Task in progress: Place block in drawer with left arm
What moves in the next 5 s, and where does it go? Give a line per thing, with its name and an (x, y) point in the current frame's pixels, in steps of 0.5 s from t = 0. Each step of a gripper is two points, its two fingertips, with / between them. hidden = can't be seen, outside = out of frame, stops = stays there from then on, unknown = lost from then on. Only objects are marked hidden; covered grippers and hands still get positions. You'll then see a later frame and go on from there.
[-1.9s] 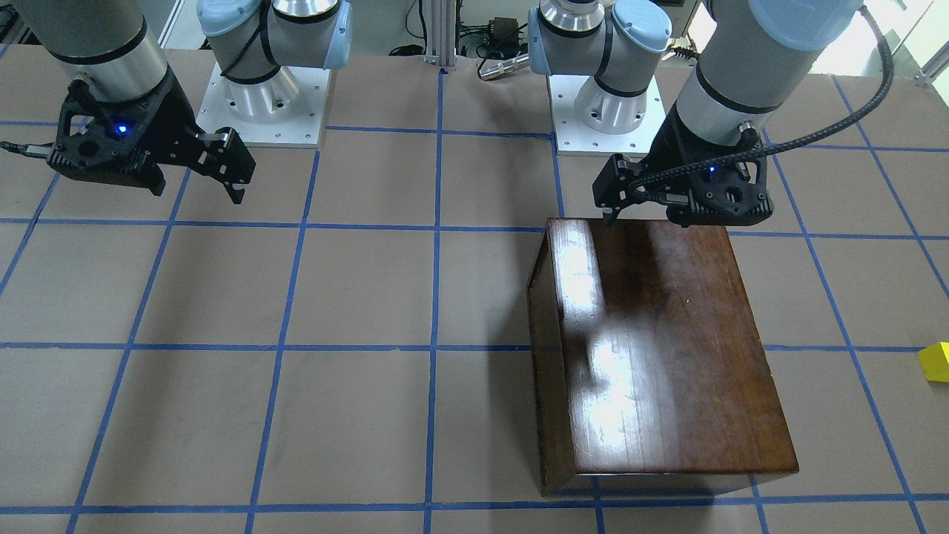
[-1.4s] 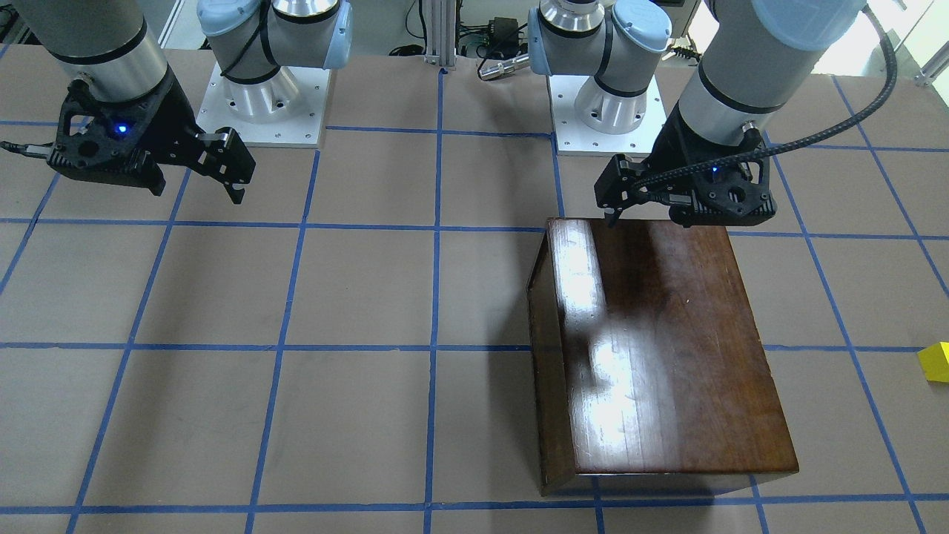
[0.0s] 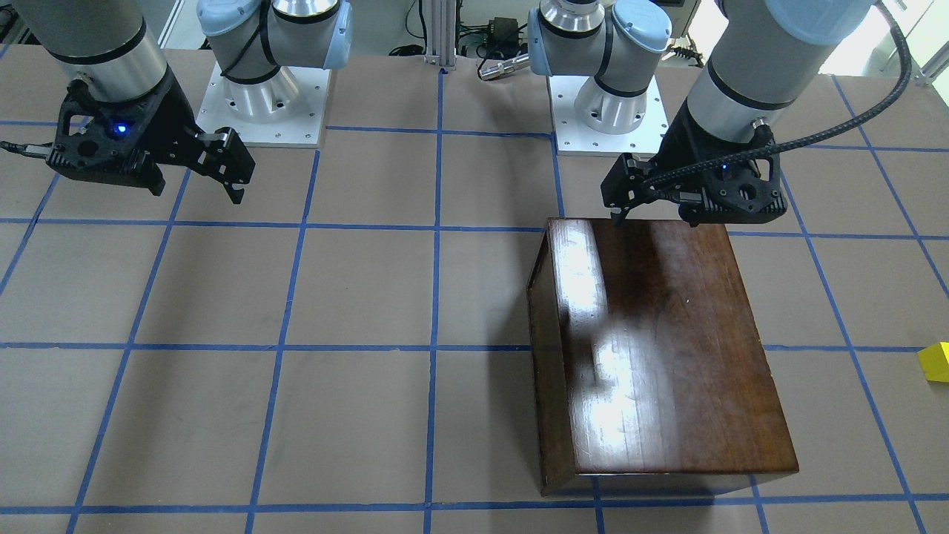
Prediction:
robot's left gripper: (686, 222)/(617, 222) (707, 225)/(639, 227) (773, 235)/(709, 242) (840, 248)/(777, 253) (886, 278)/(828, 278) (889, 317)/(834, 309) (859, 340)/(811, 330) (827, 354)/(784, 342) (804, 362)/(762, 348) (795, 367)/(753, 351) (791, 369)/(750, 353)

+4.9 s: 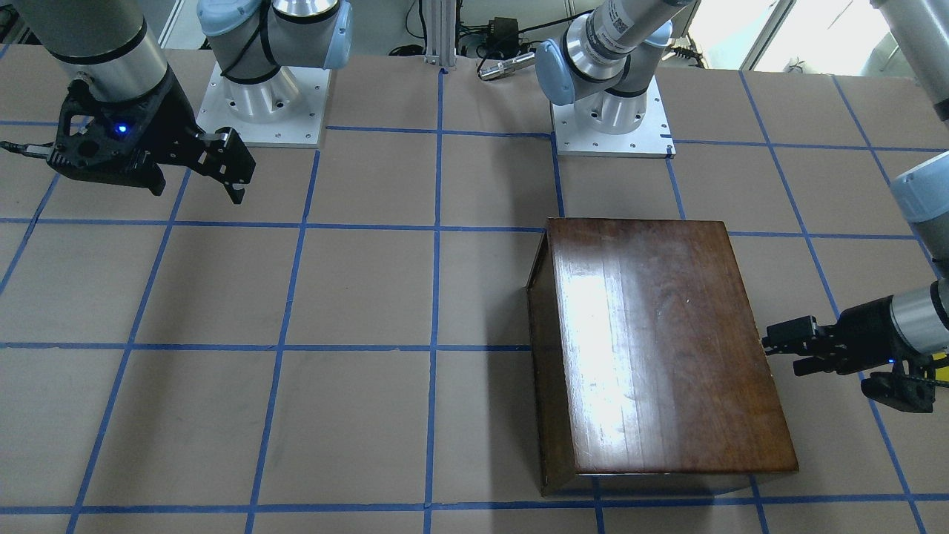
wooden drawer: hidden hidden hidden hidden (684, 355) (686, 355) (689, 355) (693, 355) (699, 355) (705, 355) (712, 355)
robot's left gripper: (791, 368)/(751, 352) (790, 369)/(749, 353) (788, 369)/(748, 354) (785, 370)/(745, 355) (794, 372)/(752, 357) (806, 373)/(762, 357) (812, 376)/(767, 357) (818, 378)/(772, 355) (826, 382)/(779, 358) (833, 385)/(785, 361) (842, 388)/(793, 362)

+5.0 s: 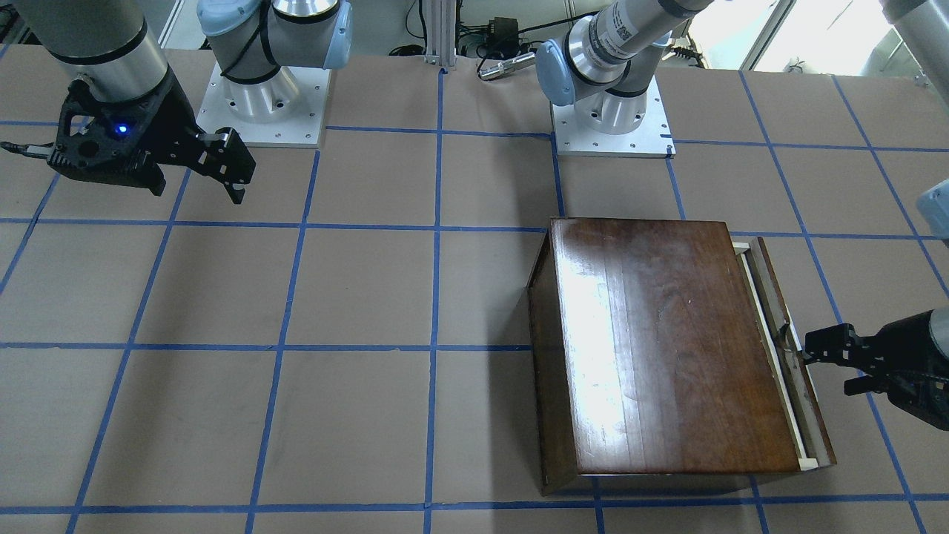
wooden drawer: (712, 355) (719, 355) (727, 355) (737, 355) (747, 356) (753, 356) (759, 356) stops
robot's left gripper: (842, 388)/(793, 362) (850, 391)/(800, 364) (860, 392)/(810, 365) (871, 396)/(820, 368) (887, 398)/(835, 370) (895, 401)/(842, 372) (902, 402)/(850, 373) (912, 400)/(858, 371) (942, 390)/(884, 363) outside outside

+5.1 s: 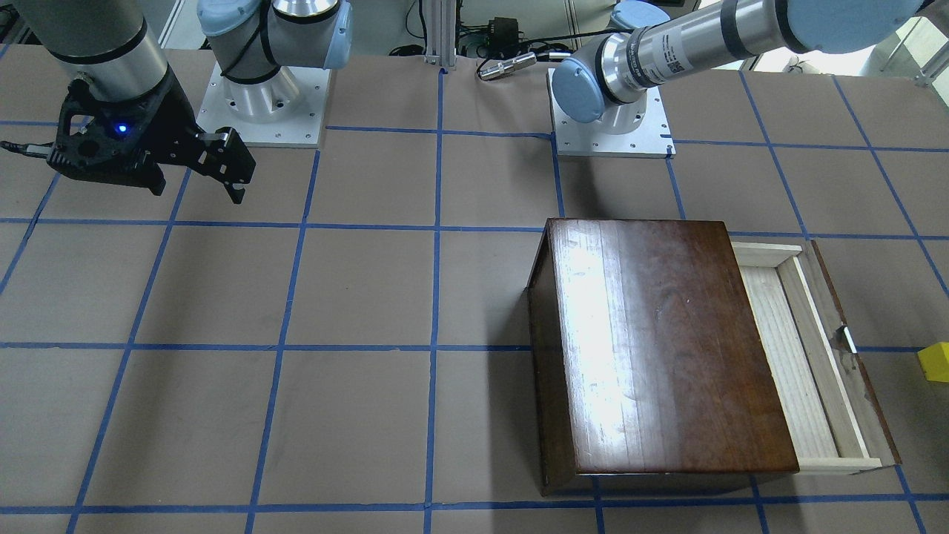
yellow block: (937, 362) (937, 362) (937, 362) (940, 354) (943, 344) (947, 334) (890, 337) (842, 344) (813, 351) (787, 357) (787, 357)
robot's left gripper: outside outside/(944, 367) outside/(934, 366) outside/(944, 366) outside outside (919, 350)/(880, 344) (843, 354)/(811, 349) (814, 362)/(784, 358) (801, 367)/(767, 362) (822, 340)/(771, 336)

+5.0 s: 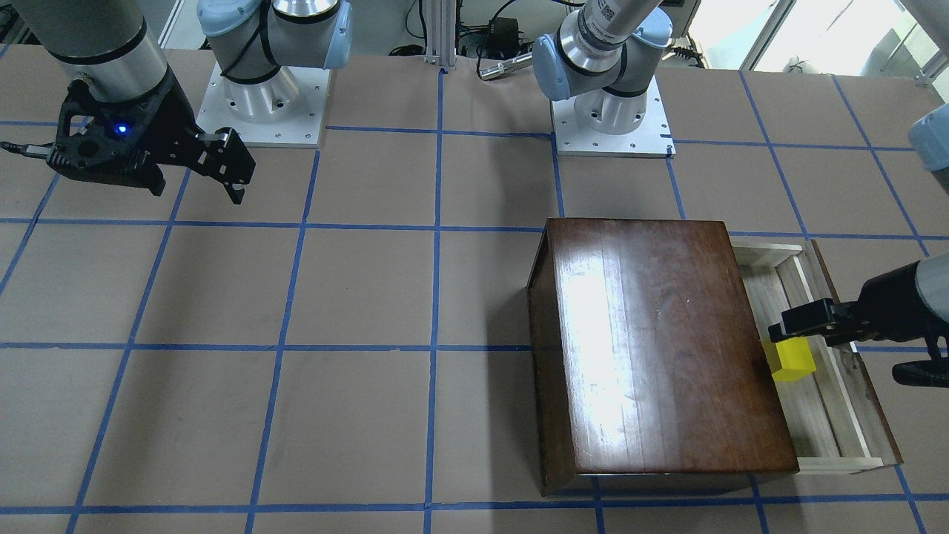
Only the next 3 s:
robot's left gripper: (822, 340)/(771, 336) (824, 314)/(760, 311) (752, 281)/(678, 276) (691, 247)/(621, 242) (679, 227)/(611, 223) (674, 220)/(607, 217) (675, 218)/(609, 215)

